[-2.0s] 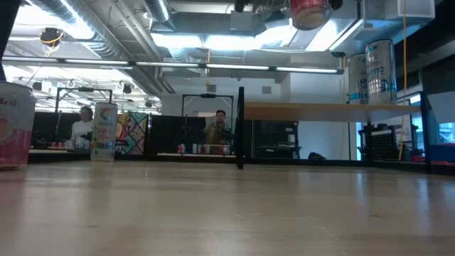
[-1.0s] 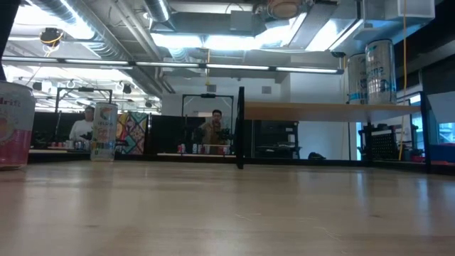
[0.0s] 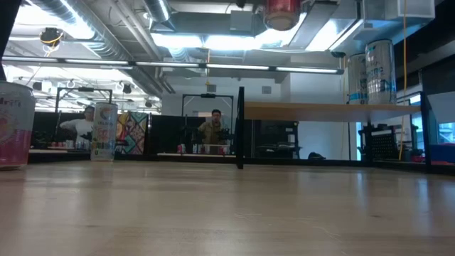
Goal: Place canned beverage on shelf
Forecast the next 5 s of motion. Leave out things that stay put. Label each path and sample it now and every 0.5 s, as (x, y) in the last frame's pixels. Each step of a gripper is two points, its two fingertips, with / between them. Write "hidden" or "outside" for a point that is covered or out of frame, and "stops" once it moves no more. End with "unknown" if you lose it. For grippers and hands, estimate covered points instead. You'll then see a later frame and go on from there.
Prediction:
red Fanta can: (282, 6) (300, 31) (320, 60) (322, 77) (323, 81) stops
robot's left gripper: outside (299, 15)/outside (316, 46)/(329, 33) (317, 63)/(330, 52) (319, 74)/(333, 64) (319, 76)/(334, 66) (321, 74)/(339, 62) (323, 63)/(341, 48) (316, 42)/(332, 27) (298, 18)/outside (257, 3)/outside

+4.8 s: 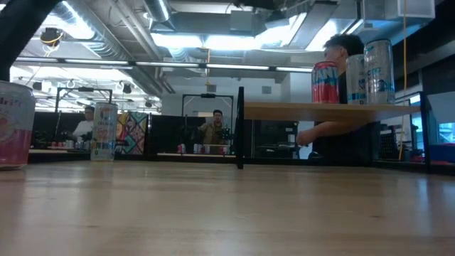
robot's left gripper: (276, 7)/outside outside outside outside outside outside outside outside outside outside outside

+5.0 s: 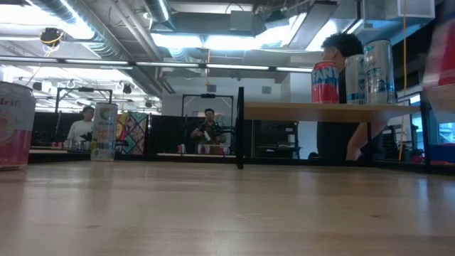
red Fanta can: (449, 55) (417, 83) (384, 110) (357, 132) (356, 132) (355, 132) (355, 132) (355, 126) (358, 93) (343, 51) (331, 38)
robot's right gripper: outside (396, 95)/(355, 97) (384, 126)/(346, 124) (381, 118)/(331, 115) (368, 36)/(344, 57) (368, 36)/(363, 59) (346, 69)/(346, 84) (346, 106)/(344, 110) (356, 93)/(348, 98) (351, 27)/(342, 41) (329, 19)/(327, 28)

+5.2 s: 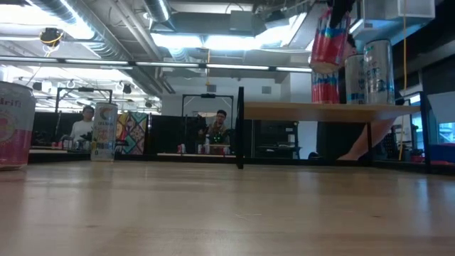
red Fanta can: (330, 42) (347, 71) (343, 77) stops
robot's left gripper: outside outside outside outside outside outside outside outside outside (93, 26)/(89, 3) (72, 40)/(74, 19)
robot's right gripper: (332, 29)/(329, 36) (348, 65)/(344, 69) (340, 68)/(336, 72) (340, 70)/(336, 72) (329, 48)/(329, 52) (297, 63)/(300, 63) (303, 79)/(304, 73) (312, 80)/(313, 73) (278, 16)/(280, 30) outside/(274, 6) outside/(280, 18)

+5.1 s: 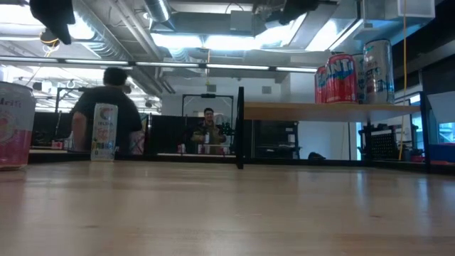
pink and white Spindrift can: (9, 126) (9, 126) (9, 126) (9, 126) (9, 126) (11, 125) (79, 58) (165, 7) (189, 71) (210, 126) (213, 127)
robot's left gripper: (68, 44)/(72, 24) (57, 59)/(68, 49) (32, 74)/(41, 63) (14, 94)/(16, 84) (4, 107)/(1, 100) (8, 106)/(2, 99) (76, 48)/(72, 25) outside (191, 57)/(193, 37) (202, 109)/(207, 100) (205, 112)/(213, 97)
robot's right gripper: outside/(283, 22) outside/(289, 22) outside/(290, 21) outside/(289, 22) outside/(289, 22) outside/(292, 20) outside/(299, 14) outside (361, 2)/(343, 41) (374, 11)/(349, 49) (374, 11)/(350, 49)

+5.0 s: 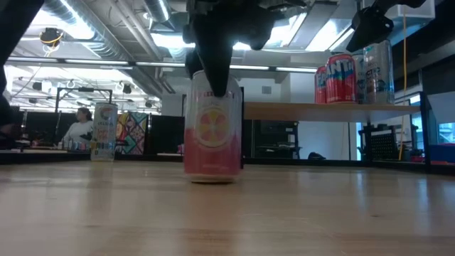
pink and white Spindrift can: (213, 127) (208, 127) (208, 127) (208, 127) (208, 127) (208, 127) (209, 127) (210, 128) (211, 129) (229, 107) (230, 38)
robot's left gripper: (205, 112)/(213, 97) (199, 99)/(205, 79) (197, 51)/(203, 16) (167, 4)/outside (128, 15)/outside (125, 24)/outside (127, 21)/outside (127, 20)/outside (126, 21)/outside (125, 4)/outside outside
robot's right gripper: (374, 11)/(350, 49) (370, 12)/(347, 49) (362, 8)/(342, 46) (300, 9)/(293, 49) (265, 14)/(266, 51) (223, 10)/(229, 49) (197, 65)/(212, 89) (194, 80)/(210, 100) (203, 93)/(212, 102) (220, 67)/(226, 78) (225, 0)/(229, 18)

